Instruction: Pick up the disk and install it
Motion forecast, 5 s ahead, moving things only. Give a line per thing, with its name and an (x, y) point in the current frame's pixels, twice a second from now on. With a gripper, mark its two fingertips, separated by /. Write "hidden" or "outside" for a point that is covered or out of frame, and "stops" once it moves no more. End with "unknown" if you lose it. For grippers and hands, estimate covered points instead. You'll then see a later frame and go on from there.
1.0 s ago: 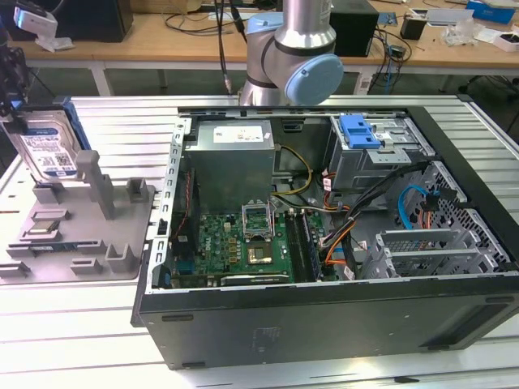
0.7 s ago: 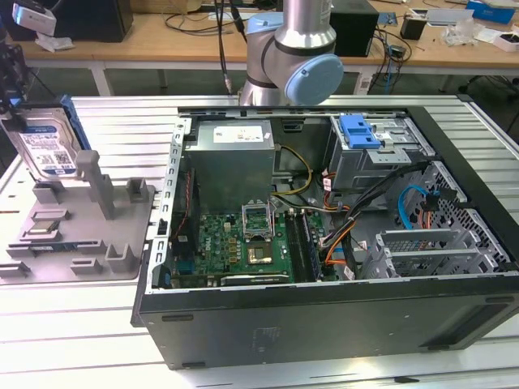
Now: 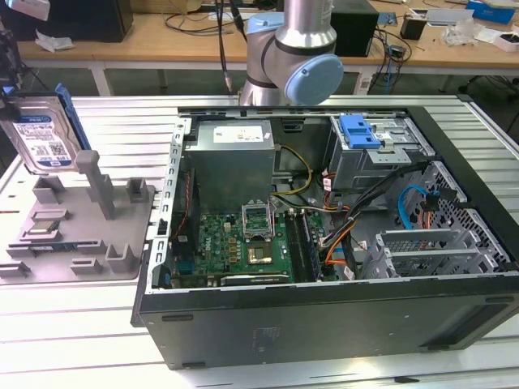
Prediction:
hard disk in blue caddy: (45, 132) (41, 126) (37, 117) (31, 105) (26, 93) (21, 81) (16, 70) (13, 63) (12, 62) (18, 63) (27, 66)
gripper: (21, 114)/(13, 124) (17, 106)/(9, 116) (12, 98)/(4, 108) (8, 90)/outside outside outside outside outside outside outside outside

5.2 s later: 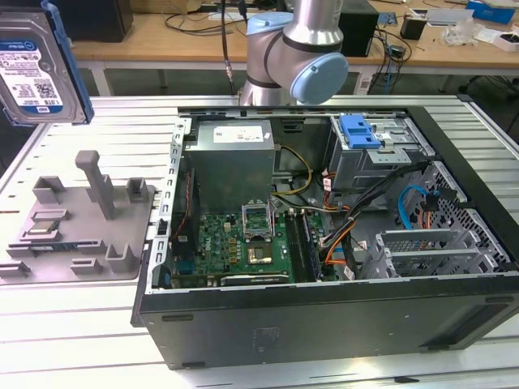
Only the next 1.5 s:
hard disk in blue caddy: (30, 66) (35, 68) (41, 69) (53, 72)
gripper: outside (4, 42)/outside (6, 41)/outside (15, 42)/(4, 52)

